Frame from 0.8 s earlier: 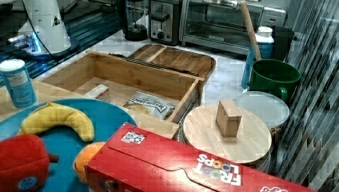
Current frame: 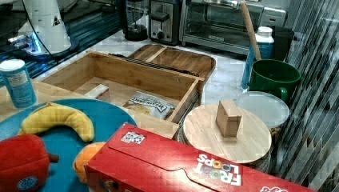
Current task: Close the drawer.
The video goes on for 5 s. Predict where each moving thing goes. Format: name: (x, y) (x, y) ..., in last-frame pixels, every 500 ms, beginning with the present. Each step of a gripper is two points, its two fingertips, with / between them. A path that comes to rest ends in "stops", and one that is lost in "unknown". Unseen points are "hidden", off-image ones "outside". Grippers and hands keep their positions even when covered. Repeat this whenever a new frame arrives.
wooden drawer with black handle: (125, 91) (125, 91) (125, 91) (125, 91) (124, 92) (123, 93) (122, 93) (114, 101) (101, 112) (90, 121) (82, 128)
black robot gripper: outside outside (157, 32)/(166, 29) (162, 42)/(165, 42) (160, 51)/(162, 52) (156, 60)/(159, 60) (152, 68)/(155, 69) (148, 76)/(152, 76) (138, 86)/(141, 86) (129, 93)/(133, 94) (123, 99)/(127, 100)

